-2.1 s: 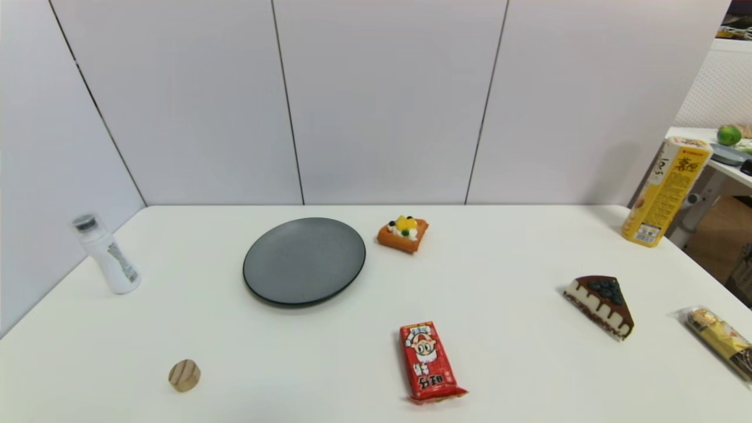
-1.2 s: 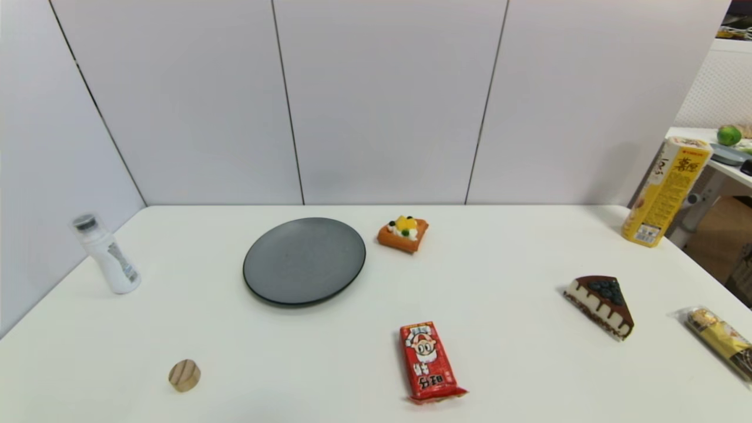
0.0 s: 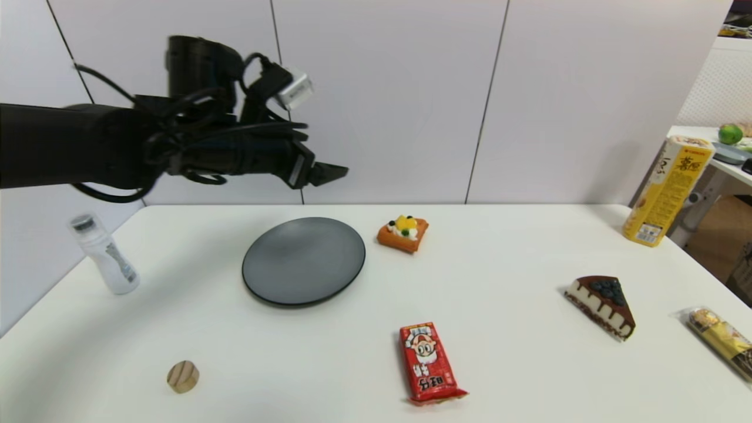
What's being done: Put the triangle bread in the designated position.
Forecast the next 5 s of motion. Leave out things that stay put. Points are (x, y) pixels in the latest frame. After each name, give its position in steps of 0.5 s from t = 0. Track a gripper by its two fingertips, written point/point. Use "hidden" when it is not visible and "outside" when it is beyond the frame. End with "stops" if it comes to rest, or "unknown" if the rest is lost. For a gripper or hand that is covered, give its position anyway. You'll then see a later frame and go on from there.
triangle bread with fruit topping: (403, 234) (403, 234) (403, 234) (403, 234) (401, 231) (390, 207) (378, 184) (294, 184) (198, 199) (201, 239) (207, 255)
robot's left gripper: (312, 134)/(352, 167) (353, 163)/(389, 190) (387, 192)/(423, 219) (394, 206)/(430, 233) (396, 216)/(426, 238) (398, 221)/(419, 236) (377, 173)/(399, 187) (271, 149)/(295, 161) (186, 192)/(214, 201) (197, 232)/(223, 240) (200, 246)/(229, 255)

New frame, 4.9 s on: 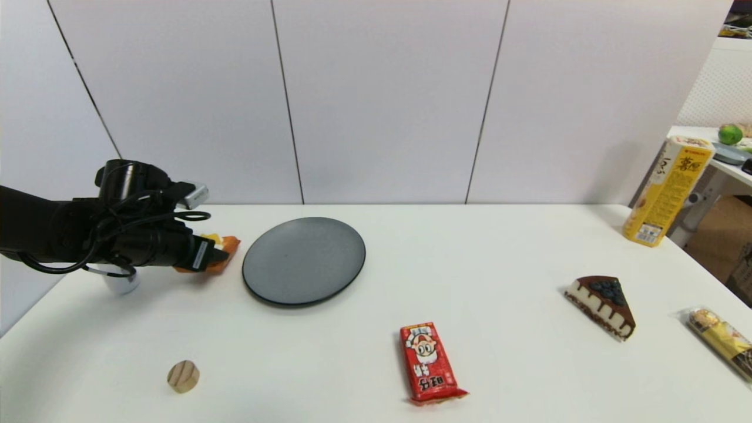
robot's left gripper: (201, 246)/(227, 254) (195, 244)/(233, 256) (155, 229)/(206, 245) (26, 290)/(110, 319) outside outside stops

